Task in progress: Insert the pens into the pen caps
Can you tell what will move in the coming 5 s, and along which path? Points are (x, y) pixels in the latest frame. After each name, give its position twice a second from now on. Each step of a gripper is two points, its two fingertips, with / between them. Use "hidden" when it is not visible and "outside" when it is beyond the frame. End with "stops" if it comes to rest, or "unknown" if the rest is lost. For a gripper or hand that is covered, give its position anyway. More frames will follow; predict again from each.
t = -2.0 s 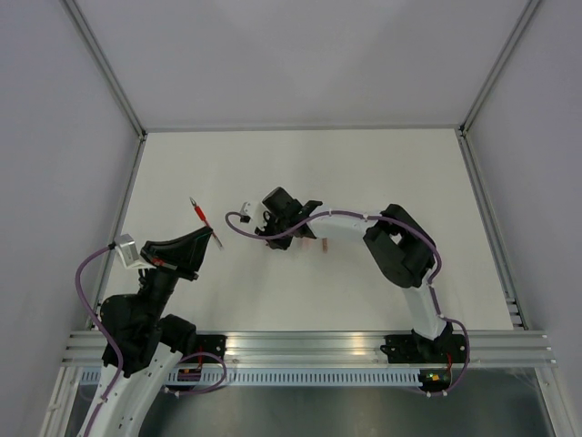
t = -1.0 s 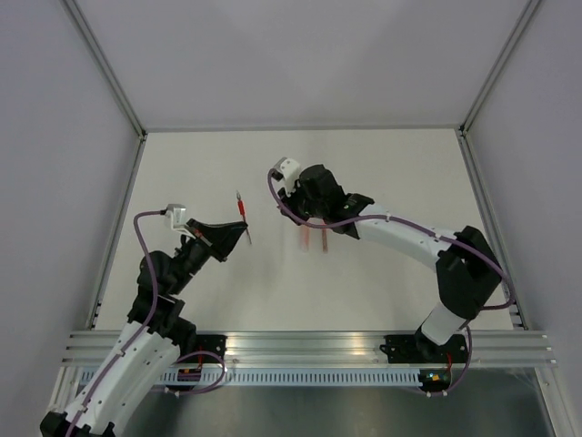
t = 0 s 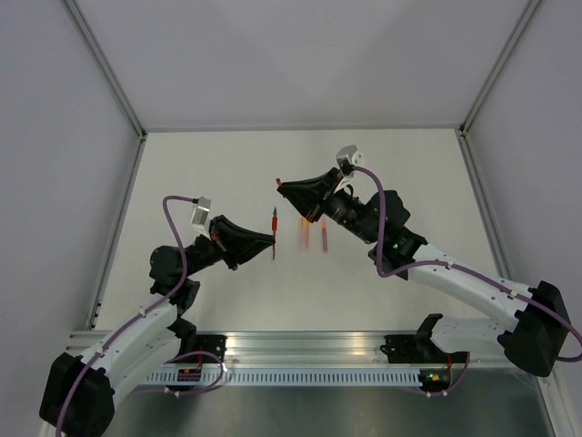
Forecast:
red pen: (275, 233) (272, 235) (271, 235) (271, 235) (270, 236) (268, 237) (266, 237) (266, 237) (266, 237) (264, 235) (262, 233)
clear pen cap with red tip: (280, 186) (273, 199) (272, 202) (272, 201) (268, 204) (267, 206) (264, 213) (263, 215) (262, 215) (260, 213) (258, 212)
robot's right gripper: (280, 186)/(281, 185) (271, 199)/(272, 198) (272, 202)/(273, 201) (270, 201)/(271, 200) (267, 204)/(268, 202) (267, 207)/(268, 206) (263, 214)/(264, 213) (264, 220)/(266, 216) (260, 231)/(262, 225) (257, 231)/(257, 231) (254, 229)/(254, 229)

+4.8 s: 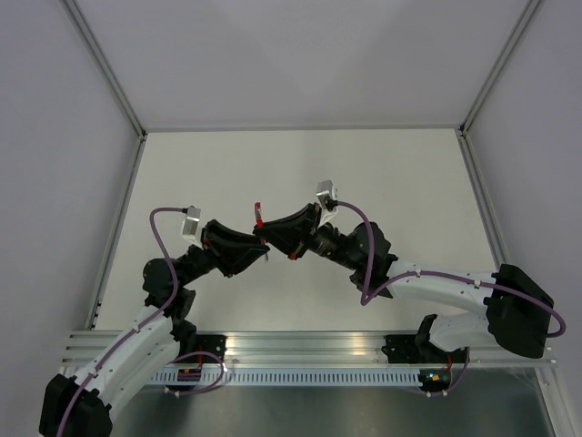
red pen: (262, 233) (261, 234) (262, 232) (263, 232) (263, 232) (263, 232) (263, 233) (261, 233) (263, 234) (269, 235) (274, 240)
clear pen cap with red tip: (258, 212) (257, 213) (258, 211) (259, 211) (259, 211) (259, 211) (256, 212) (253, 212) (256, 214) (264, 216) (270, 220)
robot's left gripper: (268, 238)/(268, 244) (270, 245)/(270, 245) (271, 244)/(271, 244) (271, 244)/(271, 244) (271, 244)/(271, 244) (271, 244)/(271, 244) (271, 244)/(271, 244) (271, 244)/(271, 244) (271, 244)/(271, 244) (276, 243)/(276, 243) (277, 246)/(277, 246)
robot's right gripper: (255, 228)/(255, 228) (253, 229)/(253, 229) (250, 239)/(257, 223) (249, 228)/(259, 211) (248, 220)/(260, 202) (249, 217)/(261, 201) (253, 209)/(256, 205) (250, 209)/(250, 209) (251, 212)/(251, 212) (262, 213)/(262, 213) (268, 218)/(268, 218)

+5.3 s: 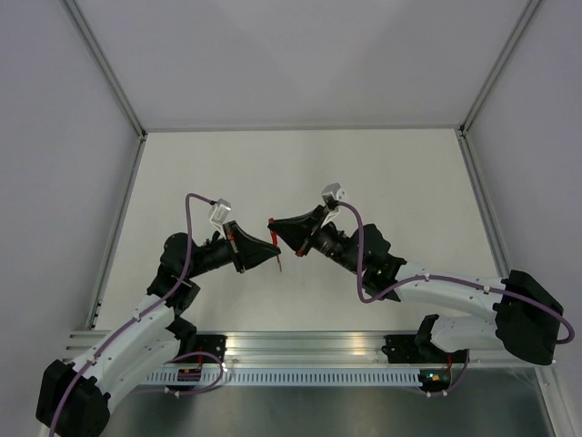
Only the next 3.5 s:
red pen: (276, 246) (277, 244) (315, 214) (317, 233) (316, 244) stops
clear pen cap with red tip: (273, 227) (274, 224) (313, 194) (315, 216) (316, 229) stops
robot's left gripper: (278, 246)/(278, 246) (278, 243)/(278, 243) (269, 220)/(281, 231) (252, 221)/(270, 226) (248, 223)/(267, 227) (252, 225)/(270, 229) (260, 227)/(276, 235) (262, 229)/(278, 237)
robot's right gripper: (270, 226)/(270, 226) (272, 223)/(272, 223) (312, 187)/(312, 187) (319, 218)/(319, 218) (310, 221)/(318, 222) (308, 196)/(334, 197) (336, 222)/(362, 221) (341, 219)/(367, 218)

